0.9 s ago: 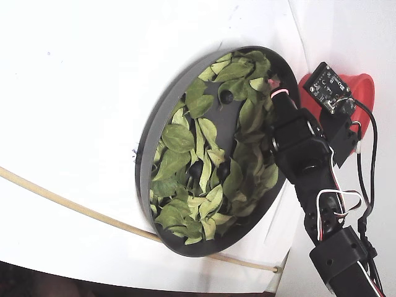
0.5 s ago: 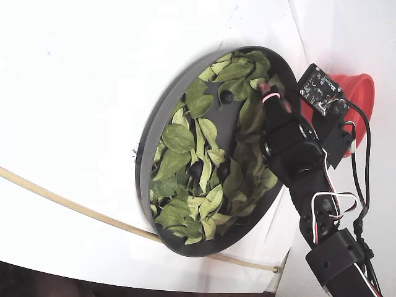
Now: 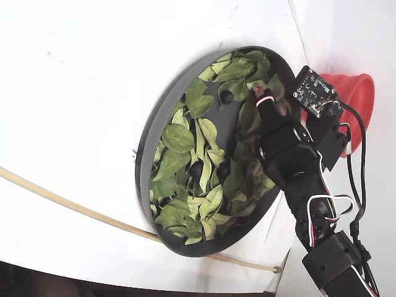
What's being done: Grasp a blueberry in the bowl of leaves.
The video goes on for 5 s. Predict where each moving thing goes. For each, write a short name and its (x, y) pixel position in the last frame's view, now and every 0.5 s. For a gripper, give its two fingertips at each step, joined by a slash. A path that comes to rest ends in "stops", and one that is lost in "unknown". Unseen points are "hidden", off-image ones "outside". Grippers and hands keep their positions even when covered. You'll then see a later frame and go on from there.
gripper: (274, 103)/(270, 97) (280, 104)/(276, 97) (290, 102)/(286, 96) (285, 103)/(281, 96) (266, 105)/(262, 98) (265, 103)/(261, 96) (259, 100)/(255, 93) (242, 106)/(237, 99) (233, 106)/(227, 100) (234, 100)/(229, 94) (232, 102)/(227, 96)

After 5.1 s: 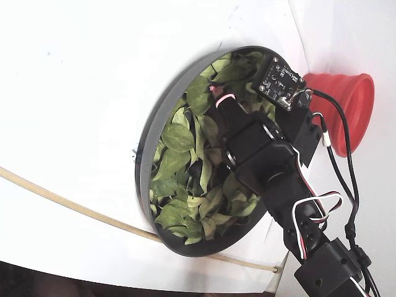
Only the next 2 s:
gripper: (232, 103)/(227, 97) (231, 104)/(229, 101) (233, 103)/(232, 101) (247, 104)/(246, 102) (260, 114)/(258, 112)

